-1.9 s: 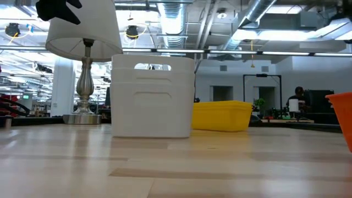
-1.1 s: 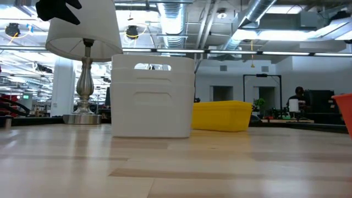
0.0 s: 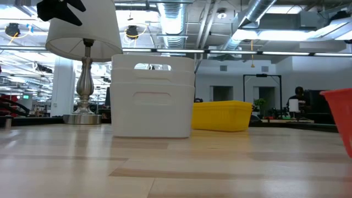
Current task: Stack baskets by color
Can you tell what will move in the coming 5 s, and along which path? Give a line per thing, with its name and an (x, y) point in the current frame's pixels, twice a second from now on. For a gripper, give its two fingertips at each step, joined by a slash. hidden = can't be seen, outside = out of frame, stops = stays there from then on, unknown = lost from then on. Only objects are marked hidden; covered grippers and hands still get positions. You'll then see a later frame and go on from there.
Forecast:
orange slotted basket: (341, 117) (331, 69) hidden hidden (326, 87) (323, 101) (321, 116) stops
robot's left gripper: (81, 25)/(84, 12) (83, 27)/(88, 16) (84, 29)/(90, 19) (84, 30)/(90, 20) (84, 30)/(90, 20) (84, 30)/(89, 20) (84, 30)/(89, 20) (84, 30)/(89, 20) (30, 21)/outside outside outside
robot's right gripper: outside outside outside outside outside outside outside (259, 53)/(268, 60) (180, 15)/(185, 30) outside outside

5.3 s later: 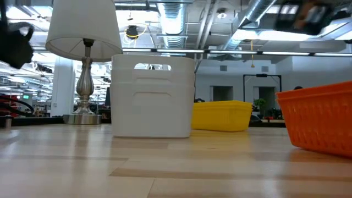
orange slotted basket: hidden hidden (142, 26) (143, 43) (132, 102) (131, 116) (131, 116) (144, 115) (187, 70) (261, 43) (329, 49)
stack of white bins: (152, 96) (155, 96) (158, 97) stops
robot's left gripper: outside (56, 105)/(56, 105) (150, 65)/(150, 65) (145, 80)/(145, 80) (127, 97)/(139, 87) (124, 97)/(148, 72) (126, 96)/(149, 72) (129, 95)/(152, 71) (123, 95)/(145, 69) (139, 38)/(152, 3) (146, 21)/outside
robot's right gripper: outside outside outside outside outside/(258, 18) (207, 54)/(228, 74) (203, 69)/(223, 84) (190, 93)/(210, 107) (205, 98)/(207, 99) (248, 4)/(249, 6) outside

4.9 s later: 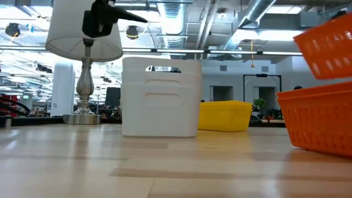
orange slotted basket: (321, 116) (319, 116) (317, 116) (315, 117) stops
orange slotted basket: (321, 122) (319, 122) (317, 122) (315, 123) stops
orange slotted basket: (330, 47) (323, 57) (317, 67) (313, 83) (313, 106) (313, 108) stops
robot's left gripper: (146, 20)/outside (146, 24)/outside (147, 24)/outside (147, 25)/outside (147, 24)/outside outside outside outside (82, 26)/(64, 3) (83, 38)/(66, 18) (82, 36)/(63, 19)
robot's right gripper: outside outside (340, 49)/(342, 50) (336, 66)/(337, 67) (331, 79)/(343, 86) outside/(264, 7) outside (281, 18)/(276, 31) (283, 34)/(277, 45) (280, 55)/(276, 64) (279, 58)/(275, 65)

